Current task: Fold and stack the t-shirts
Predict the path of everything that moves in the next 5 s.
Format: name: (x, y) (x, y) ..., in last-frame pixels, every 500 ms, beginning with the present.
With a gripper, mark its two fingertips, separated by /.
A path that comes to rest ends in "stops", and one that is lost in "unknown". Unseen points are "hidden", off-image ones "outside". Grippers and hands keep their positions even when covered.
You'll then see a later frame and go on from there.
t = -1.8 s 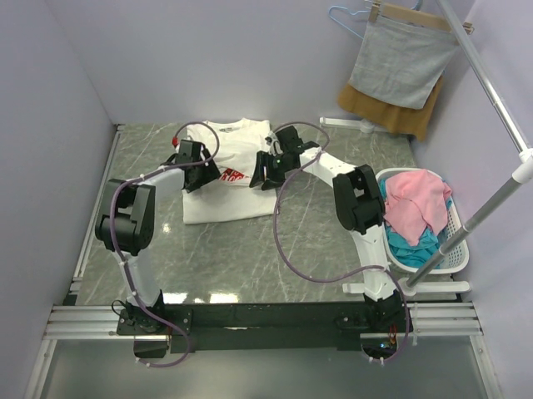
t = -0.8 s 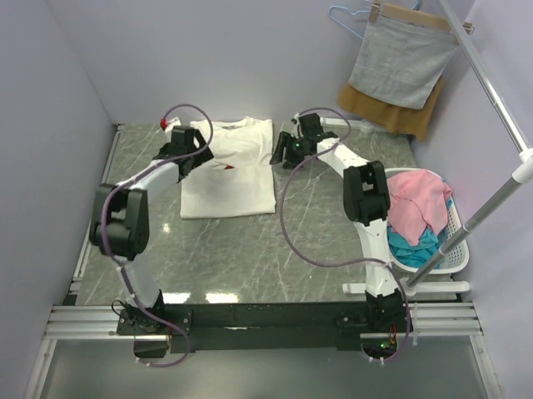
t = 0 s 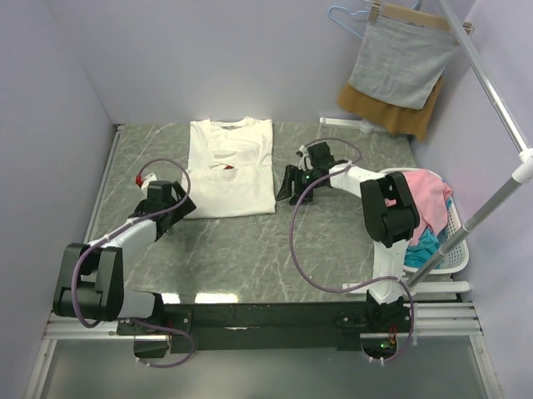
white t-shirt with red print: (229, 170) (229, 170) (229, 170) (229, 174) (237, 187) (242, 195) (248, 203) (252, 206) (251, 189) (254, 168) (253, 163)
robot's left gripper: (169, 219)/(191, 204) (179, 209)/(191, 199) (188, 211)/(193, 207) (192, 216)/(192, 216) (193, 238)/(201, 232) (200, 233)/(200, 233) (212, 247)/(212, 247) (210, 231)/(210, 231) (212, 178)/(212, 178) (217, 149)/(218, 149) (204, 133)/(216, 126)
robot's right gripper: (277, 199)/(289, 203) (261, 207)/(273, 210) (259, 205)/(269, 208) (268, 212)/(268, 212) (273, 223)/(284, 224) (281, 225)/(281, 225) (289, 248)/(289, 248) (292, 234)/(292, 234) (288, 181)/(288, 181) (285, 147)/(289, 149) (286, 134)/(304, 140)

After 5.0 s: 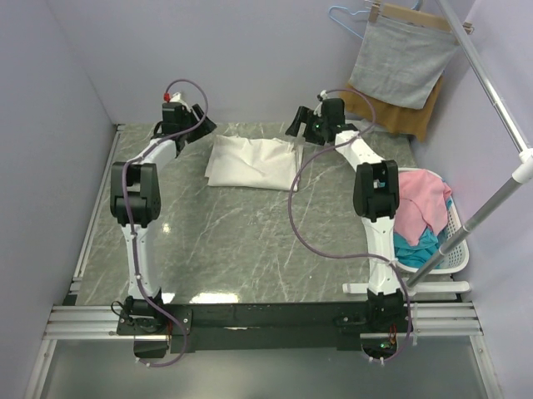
white t-shirt with red print: (253, 163) (253, 163) (253, 169) (256, 218) (257, 234) (257, 235) (257, 235) (258, 234) (260, 228) stops
robot's left gripper: (204, 133)/(216, 126) (207, 168)/(220, 161) (219, 174)/(230, 169) (231, 226)/(234, 224) (201, 234)/(225, 223) (209, 216)/(232, 208) (214, 217)/(234, 210) (228, 207)/(228, 207) (223, 196)/(232, 194) (214, 177)/(229, 174) (223, 229)/(237, 226)
robot's right gripper: (286, 134)/(304, 140) (290, 162)/(308, 168) (273, 171)/(288, 176) (278, 224)/(283, 225) (291, 215)/(313, 217) (287, 203)/(303, 205) (285, 205)/(295, 206) (298, 211)/(298, 211) (308, 205)/(311, 206) (303, 195)/(318, 197) (286, 251)/(300, 254)

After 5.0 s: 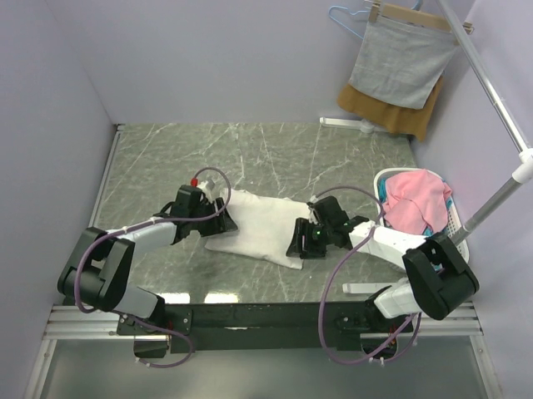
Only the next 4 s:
white t-shirt with red print: (261, 227) (261, 227) (261, 227) (250, 210) (233, 180) (213, 154) (180, 148) (154, 144) (154, 144)
robot's left gripper: (223, 230)/(237, 227) (202, 210)/(226, 203) (200, 221)/(222, 214) (223, 218)/(241, 214) (257, 216)/(257, 216) (185, 140)/(185, 140) (129, 145)/(129, 145) (111, 147)/(134, 139) (151, 103)/(181, 97)
robot's right gripper: (287, 253)/(301, 256) (298, 237)/(316, 240) (303, 223)/(322, 227) (305, 226)/(323, 231) (304, 225)/(322, 230) (298, 218)/(315, 223) (286, 212)/(302, 217) (278, 213)/(293, 217) (283, 205)/(305, 208)

